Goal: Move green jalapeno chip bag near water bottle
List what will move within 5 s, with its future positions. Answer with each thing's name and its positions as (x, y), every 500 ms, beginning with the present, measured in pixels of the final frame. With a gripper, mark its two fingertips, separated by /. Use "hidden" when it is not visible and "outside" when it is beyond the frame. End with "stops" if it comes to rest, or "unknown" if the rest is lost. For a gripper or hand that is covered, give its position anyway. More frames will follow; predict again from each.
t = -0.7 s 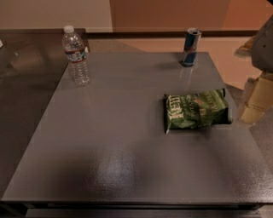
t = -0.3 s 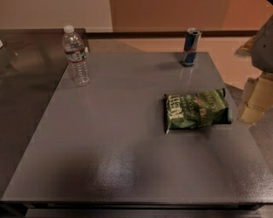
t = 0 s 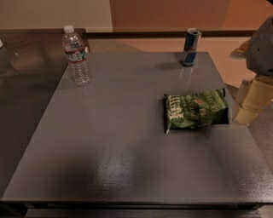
green jalapeno chip bag: (197, 111) (197, 111) (197, 111) (197, 111) (197, 111) (190, 105) (183, 100) (171, 94) (149, 88) (132, 87) (120, 87)
robot gripper: (237, 127)/(231, 56) (223, 130)/(219, 64) (214, 130)/(211, 71) (208, 130)/(205, 77) (202, 130)/(200, 84) (194, 119)/(193, 86) (187, 108)/(186, 87) (174, 99)/(174, 87) (153, 94)/(153, 83) (137, 92)/(137, 81) (125, 91)/(125, 80)

